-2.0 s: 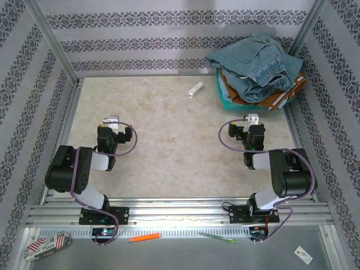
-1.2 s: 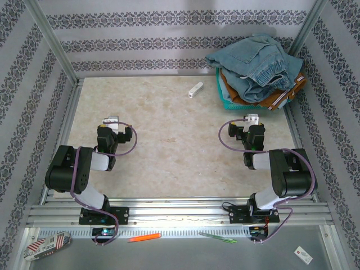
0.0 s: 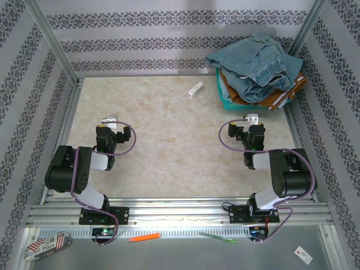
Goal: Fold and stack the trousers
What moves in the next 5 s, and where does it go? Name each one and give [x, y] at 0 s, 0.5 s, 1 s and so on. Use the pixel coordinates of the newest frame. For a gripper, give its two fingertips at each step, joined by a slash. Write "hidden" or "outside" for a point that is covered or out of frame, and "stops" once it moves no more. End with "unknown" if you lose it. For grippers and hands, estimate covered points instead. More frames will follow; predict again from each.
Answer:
blue denim trousers: [258, 66] [258, 66] [258, 66] [258, 66] [257, 67] [246, 80] [218, 114] [190, 146] [190, 146] [188, 141] [187, 137]
robot's left gripper: [106, 125]/[125, 125] [79, 102]/[101, 93] [74, 112]/[92, 101] [109, 91]/[126, 82] [115, 96]/[130, 87] [111, 95]/[126, 88] [96, 103]/[113, 97] [109, 116]/[127, 113] [166, 167]/[182, 184] [178, 183]/[181, 187] [166, 130]/[166, 130]
robot's right gripper: [234, 123]/[253, 123] [218, 98]/[240, 95] [244, 93]/[262, 103] [263, 69]/[276, 86] [257, 74]/[258, 75] [241, 65]/[241, 65] [176, 117]/[177, 117] [171, 117]/[182, 117] [235, 126]/[244, 135] [235, 134]/[242, 143] [237, 134]/[244, 143]

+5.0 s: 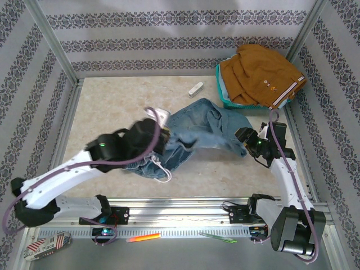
blue denim trousers: [187, 137] [181, 141] [180, 141] [166, 140] [175, 147] [170, 138] [161, 136] stops
robot's left gripper: [167, 131]/[167, 131] [133, 116]/[133, 116] [127, 117]/[127, 117] [115, 112]/[115, 112] [90, 119]/[90, 119] [87, 108]/[87, 108] [77, 124]/[83, 117] [117, 139]/[133, 131] [134, 170]/[152, 166] [128, 173]/[128, 173] [127, 162]/[127, 162]
robot's right gripper: [237, 134]/[244, 143] [229, 141]/[237, 151] [224, 158]/[226, 159] [242, 127]/[242, 127] [257, 118]/[257, 118] [226, 92]/[226, 92] [193, 80]/[202, 84] [234, 125]/[244, 133] [242, 142]/[251, 155] [245, 151]/[250, 159] [250, 143]/[250, 143]

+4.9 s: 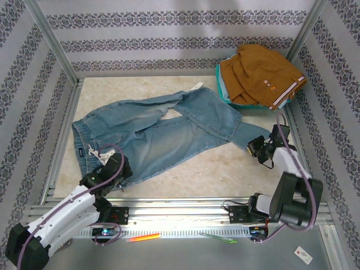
blue denim trousers: [159, 136] [157, 136] [162, 139] [165, 144] [165, 146] [165, 147] [166, 148] stops
robot's left gripper: [126, 167]/[126, 167] [156, 157]/[173, 159] [166, 164]/[166, 164] [149, 176]/[149, 176] [135, 160]/[156, 161] [121, 159]/[140, 154] [117, 169]/[133, 161] [119, 140]/[137, 132] [122, 140]/[139, 132] [121, 140]/[137, 132] [116, 124]/[132, 115]
robot's right gripper: [248, 148]/[248, 148] [255, 129]/[255, 129] [256, 126]/[256, 126] [262, 137]/[262, 137] [257, 137]/[262, 148] [199, 156]/[207, 160] [211, 159]/[219, 165] [226, 133]/[233, 141] [222, 143]/[222, 143] [242, 120]/[242, 120] [272, 134]/[272, 134]

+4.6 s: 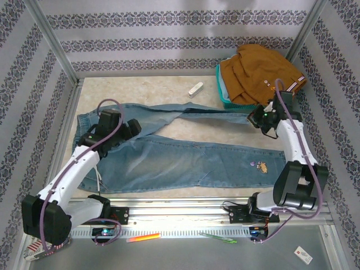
blue denim trousers: [166, 151] [167, 151] [167, 151] [168, 151] [168, 151] [168, 148] [170, 143] stops
robot's left gripper: [120, 135]/[136, 127] [119, 125]/[135, 116] [115, 105]/[131, 96] [124, 114]/[130, 112] [124, 112]/[125, 112] [122, 105]/[122, 105] [114, 93]/[116, 92] [107, 118]/[123, 107] [102, 157]/[116, 143] [92, 159]/[102, 145] [87, 130]/[101, 121]
robot's right gripper: [249, 119]/[249, 119] [269, 139]/[270, 140] [258, 141]/[264, 150] [233, 143]/[239, 154] [225, 138]/[228, 143] [234, 130]/[234, 130] [246, 127]/[246, 127] [216, 130]/[222, 136] [180, 155]/[188, 157] [184, 163]/[192, 165] [180, 153]/[189, 155]

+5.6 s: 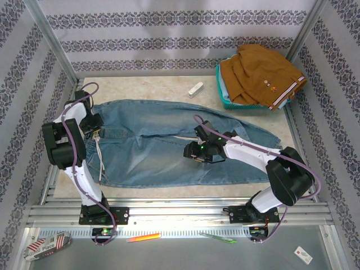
blue denim trousers: [172, 145] [172, 145] [171, 145] [170, 145] [165, 145] [160, 145] stops
robot's left gripper: [96, 130]/[96, 130] [85, 131]/[98, 125] [95, 132]/[95, 132] [83, 127]/[84, 127] [61, 134]/[73, 126] [123, 147]/[135, 141] [123, 161]/[135, 153] [115, 164]/[127, 156] [121, 162]/[132, 154] [123, 159]/[134, 151] [125, 154]/[136, 147]
robot's right gripper: [186, 156]/[195, 158] [186, 156]/[195, 158] [186, 156]/[195, 159] [188, 155]/[197, 158] [206, 145]/[215, 150] [207, 155]/[207, 155] [195, 163]/[195, 163] [222, 135]/[229, 141] [257, 134]/[265, 143] [254, 140]/[255, 142] [264, 114]/[264, 114]

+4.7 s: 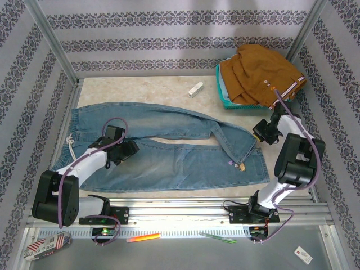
robot's left gripper: [124, 157]/[135, 149] [126, 147]/[138, 140] [134, 137]/[146, 130] [135, 119]/[146, 113] [131, 109]/[142, 101] [128, 125]/[142, 116] [136, 151]/[149, 143] [128, 146]/[144, 135] [69, 167]/[72, 147] [66, 189]/[65, 174] [67, 183]/[67, 181]
robot's right gripper: [256, 137]/[256, 137] [267, 104]/[269, 106] [260, 103]/[270, 111] [211, 132]/[220, 136] [210, 126]/[219, 130] [214, 146]/[224, 149] [224, 152]/[233, 157] [228, 142]/[236, 148] [216, 146]/[224, 150] [214, 150]/[222, 154] [213, 150]/[222, 155]

